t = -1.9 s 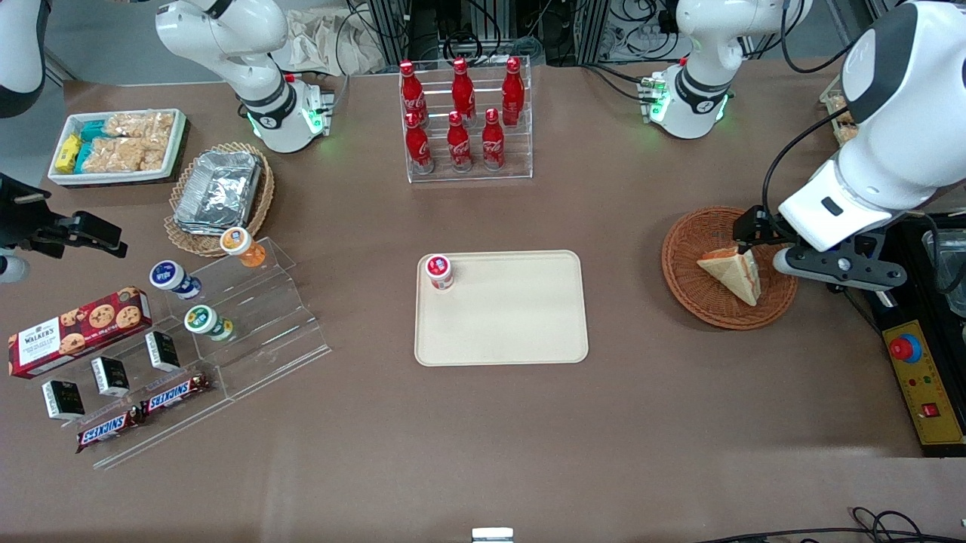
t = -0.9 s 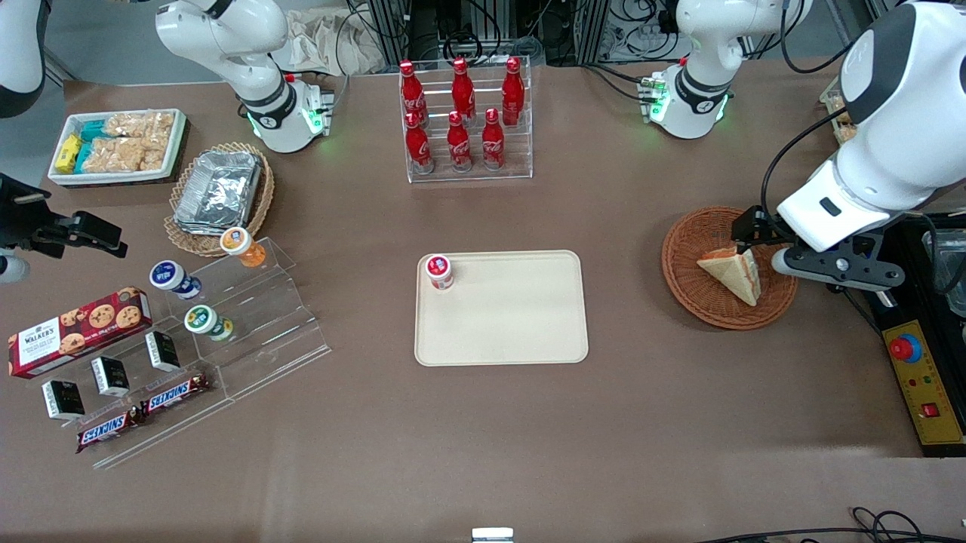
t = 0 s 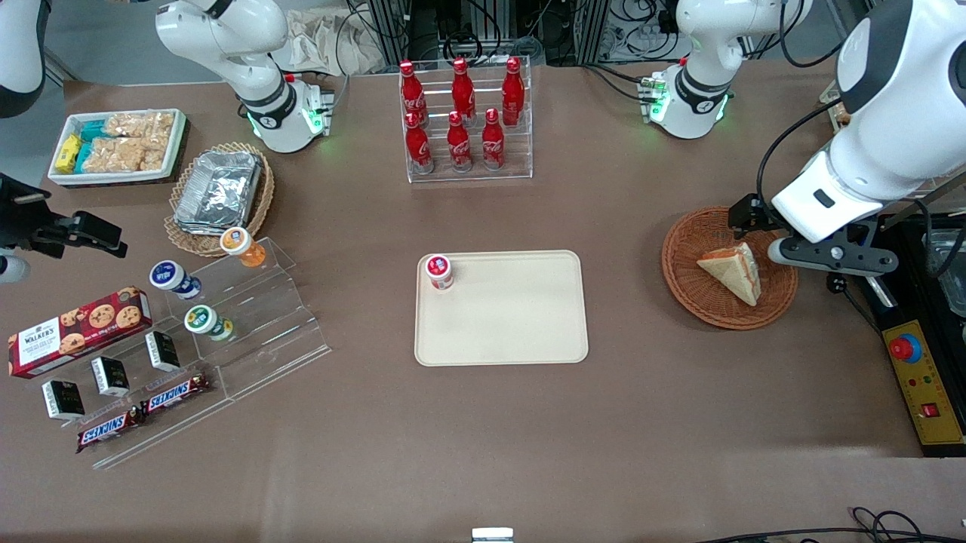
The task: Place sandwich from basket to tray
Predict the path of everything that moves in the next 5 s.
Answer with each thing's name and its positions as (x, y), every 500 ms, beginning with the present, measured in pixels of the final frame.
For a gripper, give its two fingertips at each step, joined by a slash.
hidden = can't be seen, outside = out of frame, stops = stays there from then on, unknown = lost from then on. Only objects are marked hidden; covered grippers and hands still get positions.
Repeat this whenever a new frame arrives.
triangular sandwich: (734, 273) (734, 273) (734, 273) (734, 273) (734, 273) (734, 273) (734, 273) (740, 272) (763, 261) (729, 264) (686, 270)
gripper: (737, 235)/(797, 243) (745, 228)/(802, 221) (740, 248)/(777, 221) (738, 258)/(767, 227) (731, 266)/(754, 235) (724, 275)/(745, 244) (724, 275)/(738, 254) (732, 273)/(740, 260) (758, 256)/(764, 248) (770, 249)/(779, 242) (711, 246)/(721, 242)

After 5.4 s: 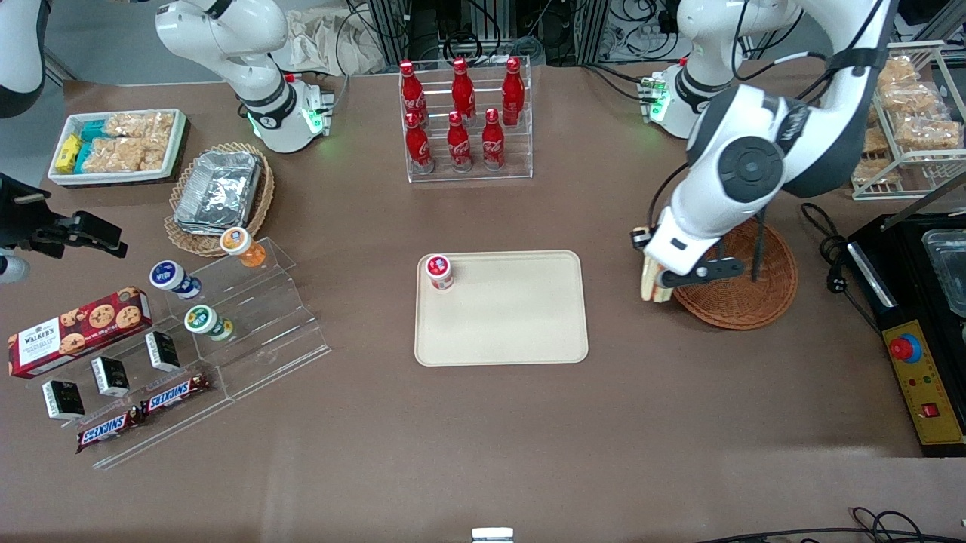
triangular sandwich: (655, 275) (609, 289) (576, 303) (568, 311) stops
gripper: (653, 249)/(663, 247) (603, 263)/(613, 262) (570, 290)/(580, 289) (562, 299)/(571, 298) (561, 299)/(571, 297) (553, 303)/(584, 298) (551, 309)/(592, 300) (568, 291)/(616, 285) (636, 288)/(689, 286) (718, 262)/(777, 263) (806, 242)/(869, 245)

